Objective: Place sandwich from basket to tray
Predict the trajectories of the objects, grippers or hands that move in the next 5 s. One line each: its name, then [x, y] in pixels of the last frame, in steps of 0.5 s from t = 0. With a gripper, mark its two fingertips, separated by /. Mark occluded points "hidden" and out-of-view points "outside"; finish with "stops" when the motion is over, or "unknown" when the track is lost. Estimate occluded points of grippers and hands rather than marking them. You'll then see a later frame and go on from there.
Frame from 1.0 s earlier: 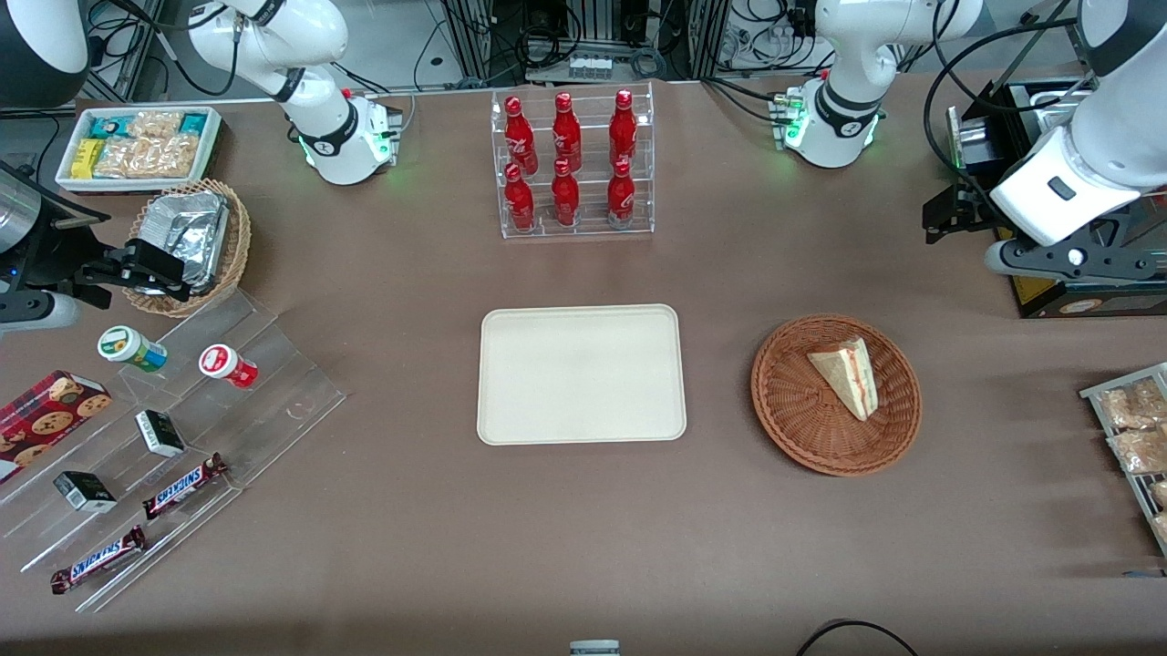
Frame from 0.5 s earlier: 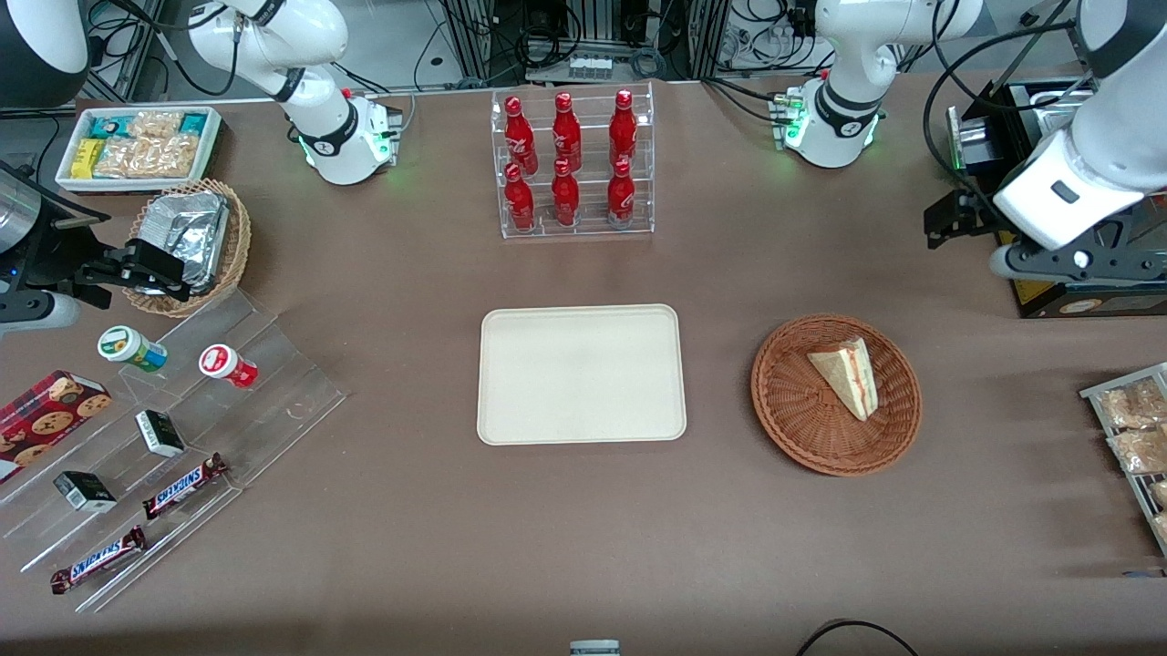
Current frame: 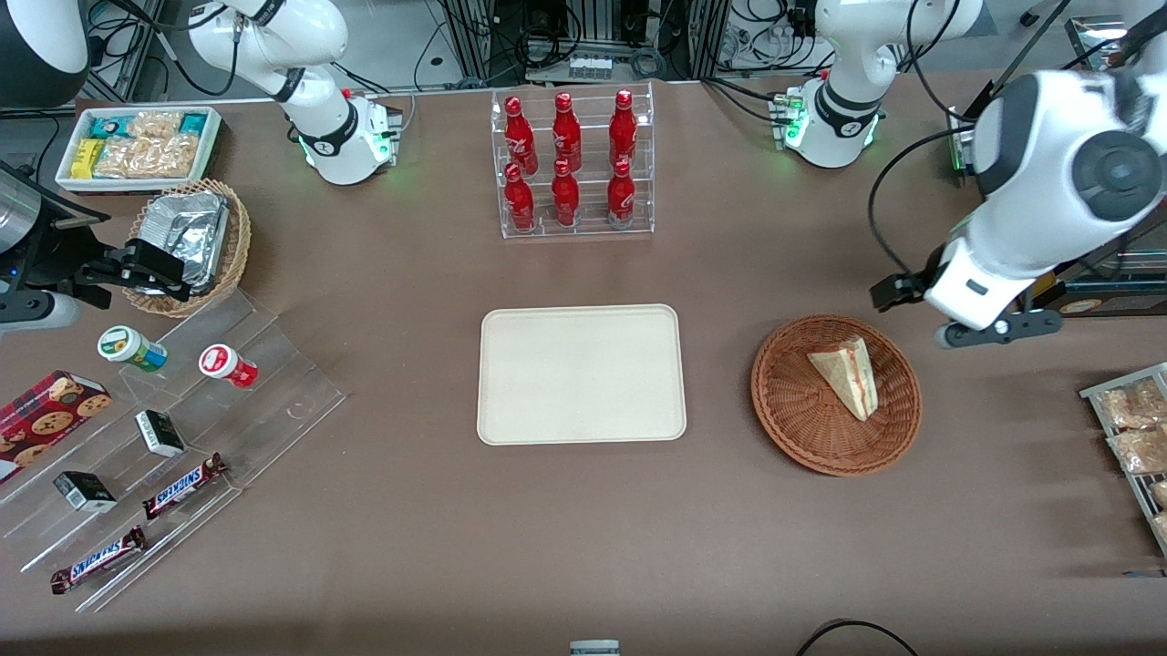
triangular sandwich: [846, 375] [846, 375] [846, 375] [846, 375] [846, 375] [846, 375] [846, 375] [845, 369] [845, 361] [811, 350] [738, 339]
gripper: [884, 304]/[946, 294] [856, 329]/[910, 313] [842, 352]/[888, 330] [835, 362]/[877, 338] [834, 362]/[873, 338] [835, 364]/[863, 347] [844, 360]/[851, 356] [858, 348]/[864, 345] [870, 335]/[877, 331] [805, 318]/[814, 317] [735, 300]/[743, 300]

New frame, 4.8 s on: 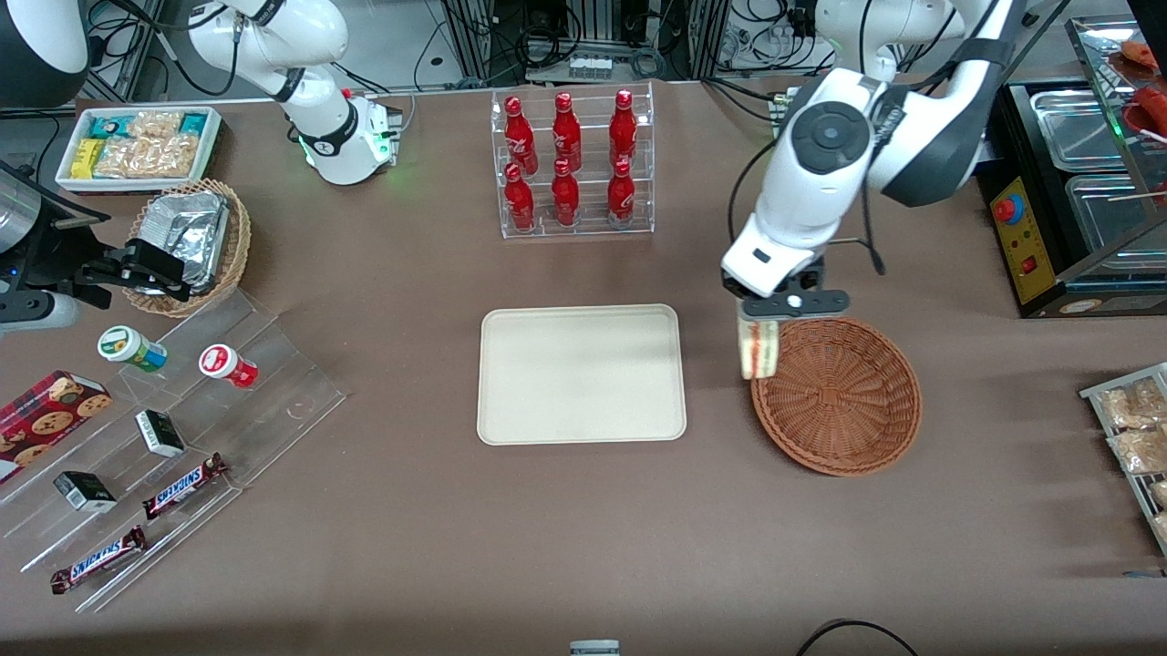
triangular sandwich: [759, 339] [692, 341] [661, 359] [638, 371] [629, 377] [623, 385] stops
gripper: [754, 303]/[762, 303] [692, 304]/[701, 305] [653, 327]/[661, 327] [633, 340]/[641, 340] [629, 345]/[636, 345] [620, 357]/[628, 357] [611, 365]/[632, 364] [597, 365]/[647, 361] [608, 354]/[662, 346] [630, 332]/[688, 318] [679, 312]/[743, 298]

